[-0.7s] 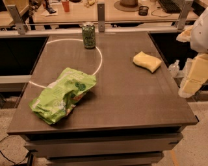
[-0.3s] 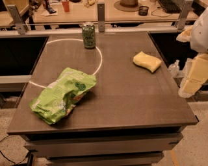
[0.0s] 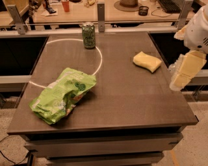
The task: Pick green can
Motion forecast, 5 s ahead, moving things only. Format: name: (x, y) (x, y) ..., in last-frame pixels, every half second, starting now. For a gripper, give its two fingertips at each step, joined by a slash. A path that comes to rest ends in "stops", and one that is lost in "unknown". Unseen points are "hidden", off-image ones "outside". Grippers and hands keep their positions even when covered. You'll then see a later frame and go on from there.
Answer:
robot gripper: (174, 88)/(176, 36) (164, 75)/(175, 30) (156, 63)/(173, 23) (150, 53)/(169, 18) (142, 50)/(160, 18) (130, 43)/(146, 14) (124, 41)/(140, 13) (122, 42)/(136, 15) (116, 45)/(130, 19) (110, 48)/(124, 24) (103, 49)/(119, 28)

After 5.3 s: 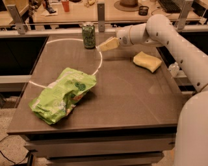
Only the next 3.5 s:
green can: (89, 36) (89, 36) (89, 36) (89, 36) (89, 34) (89, 30) (91, 24) (93, 21)
robot gripper: (98, 49)/(116, 30) (90, 48)/(108, 31) (84, 48)/(100, 31) (81, 44)/(92, 32) (81, 40)/(87, 31) (83, 35)/(87, 28) (84, 30)/(88, 23) (85, 26)/(89, 20)

